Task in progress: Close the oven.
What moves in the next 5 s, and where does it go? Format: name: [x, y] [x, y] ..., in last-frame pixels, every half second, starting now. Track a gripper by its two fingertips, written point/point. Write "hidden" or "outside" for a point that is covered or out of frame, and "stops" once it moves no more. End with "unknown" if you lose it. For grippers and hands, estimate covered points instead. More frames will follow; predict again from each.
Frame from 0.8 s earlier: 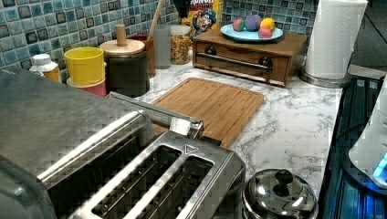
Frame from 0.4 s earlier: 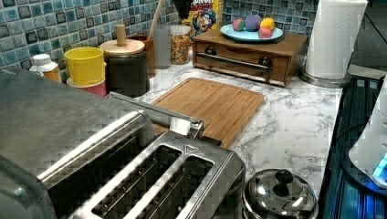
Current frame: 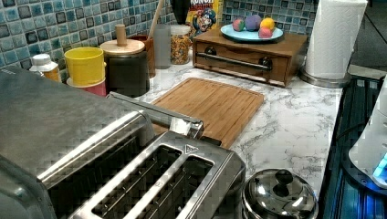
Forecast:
oven door with silver handle: [151, 119] [151, 119] [151, 119] [151, 119] [151, 119] [151, 118] [151, 118] [151, 118] [151, 116] [141, 111] [126, 104]
black robot gripper: [179, 22]/[183, 23] [185, 41]/[189, 43] [190, 60]/[195, 62] [182, 90]/[186, 92] [177, 116]/[181, 118] [171, 119]/[175, 121] [161, 120]/[165, 122] [157, 119]/[161, 122] [158, 118]/[162, 120] [146, 114]/[150, 116] [124, 108]/[129, 110]

